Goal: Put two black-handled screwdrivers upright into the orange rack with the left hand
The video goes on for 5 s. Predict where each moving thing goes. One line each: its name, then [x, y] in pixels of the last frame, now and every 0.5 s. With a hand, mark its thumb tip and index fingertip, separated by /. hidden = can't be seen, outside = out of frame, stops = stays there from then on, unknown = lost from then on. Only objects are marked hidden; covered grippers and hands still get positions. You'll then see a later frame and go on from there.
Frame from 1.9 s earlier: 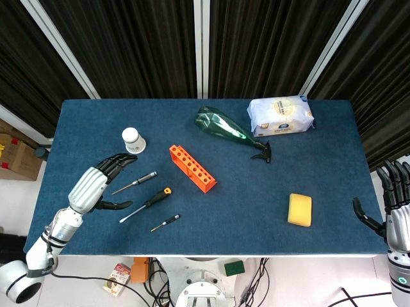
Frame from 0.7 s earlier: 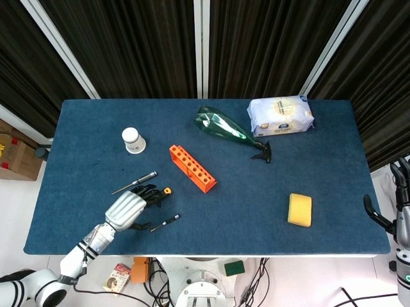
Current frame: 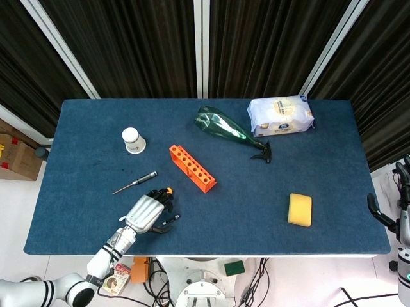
small black screwdriver: [167, 223] [167, 223] [167, 223] [166, 223] [166, 222] [165, 220] [164, 209] [160, 179] [167, 152] [184, 144] [188, 143]
left robot hand: [170, 228]/[170, 212] [170, 226]/[168, 213] [173, 223]/[168, 218] [174, 222]/[168, 219] [172, 222]/[169, 218] [171, 221]/[170, 218] [169, 211]/[169, 206] [164, 180]/[163, 175] [170, 149]/[168, 144] [186, 143]/[184, 139] [190, 142]/[189, 138]
right robot hand: [370, 194]/[397, 163] [371, 195]/[398, 164] [372, 196]/[394, 169] [372, 197]/[393, 171] [372, 196]/[393, 171] [372, 196]/[393, 171] [371, 196]/[393, 171] [370, 196]/[393, 171] [370, 195]/[393, 170] [369, 194]/[394, 164] [370, 194]/[396, 164]

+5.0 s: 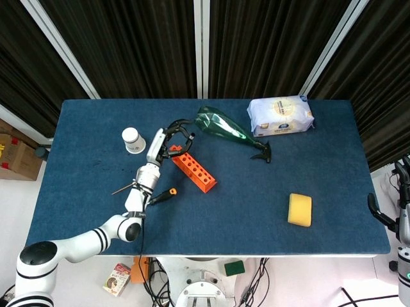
small black screwdriver: [188, 143] [185, 141] [186, 143] [184, 144] [182, 146] [182, 151] stops
left robot hand: [190, 142]/[189, 138] [187, 141]/[186, 136] [189, 142]/[188, 138] [186, 143]/[185, 139] [185, 145]/[183, 141] [184, 148]/[185, 141] [183, 149]/[185, 138] [183, 155]/[184, 134] [185, 163]/[186, 145] [190, 162]/[192, 146] [189, 157]/[191, 152]
right robot hand: [370, 194]/[396, 164] [370, 193]/[396, 163] [373, 193]/[398, 162] [369, 193]/[394, 162] [365, 193]/[389, 162] [364, 193]/[388, 162] [365, 193]/[388, 162] [365, 193]/[388, 162] [366, 193]/[390, 162] stops

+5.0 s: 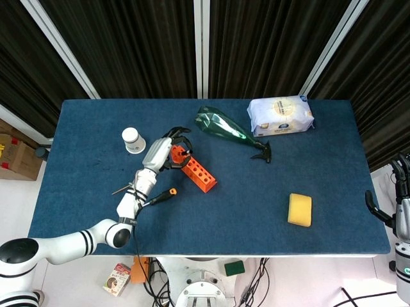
left robot hand: [189, 157]/[191, 152] [189, 157]/[191, 152] [187, 156]/[189, 152] [184, 155]/[186, 151] [182, 154]/[183, 150] [181, 154]/[183, 149] [182, 155]/[186, 142] [177, 152]/[168, 134] [130, 157]/[131, 134] [137, 181]/[140, 160] [143, 183]/[145, 165]
right robot hand: [368, 191]/[393, 161] [368, 191]/[392, 161] [366, 191]/[391, 161] [365, 191]/[389, 161] [364, 191]/[387, 161] [363, 191]/[386, 161] [361, 191]/[384, 161] [366, 191]/[389, 160] [378, 189]/[393, 171] [375, 190]/[400, 163] [374, 192]/[400, 161]

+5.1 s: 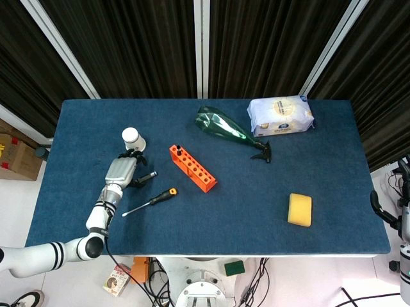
silver-capped black screwdriver: [136, 182] [136, 182] [135, 178] [133, 175] [136, 170] [149, 170] [163, 167] [177, 159] [188, 151] [185, 152] [184, 155]
left robot hand: [145, 182]/[146, 165] [149, 178]/[148, 169] [147, 177]/[147, 171] [143, 174]/[145, 168] [139, 170]/[140, 163] [147, 170]/[148, 163] [160, 167]/[162, 160] [174, 159]/[177, 151] [187, 151]/[190, 143] [184, 151]/[186, 143] [183, 155]/[186, 147]
right robot hand: [373, 192]/[400, 161] [377, 190]/[393, 171] [378, 189]/[393, 171] [377, 189]/[393, 171] [373, 190]/[398, 162] [372, 191]/[398, 161] [374, 192]/[397, 166] [378, 192]/[393, 171] stops

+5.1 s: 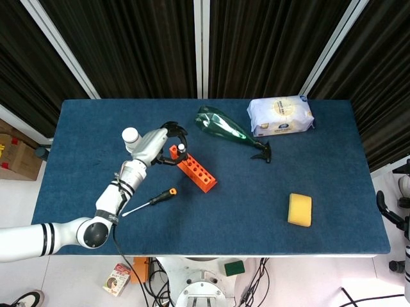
left robot hand: [183, 155]/[186, 148] [183, 158]/[186, 151] [185, 160]/[188, 152] [187, 161]/[189, 154] [188, 163]/[190, 156] [188, 163]/[190, 157] [189, 163]/[191, 157] [190, 163]/[195, 147] [190, 164]/[196, 135] [182, 162]/[185, 136] [168, 162]/[169, 149]

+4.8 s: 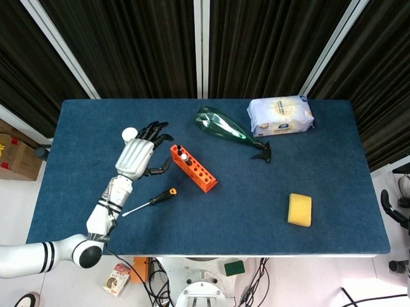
left robot hand: [170, 159]/[173, 139] [163, 166]/[163, 163] [175, 164]/[175, 161] [180, 164]/[180, 160] [185, 163]/[185, 159] [187, 161]/[187, 157] [187, 158]/[187, 154] [185, 157]/[186, 149] [191, 162]/[191, 153] stops

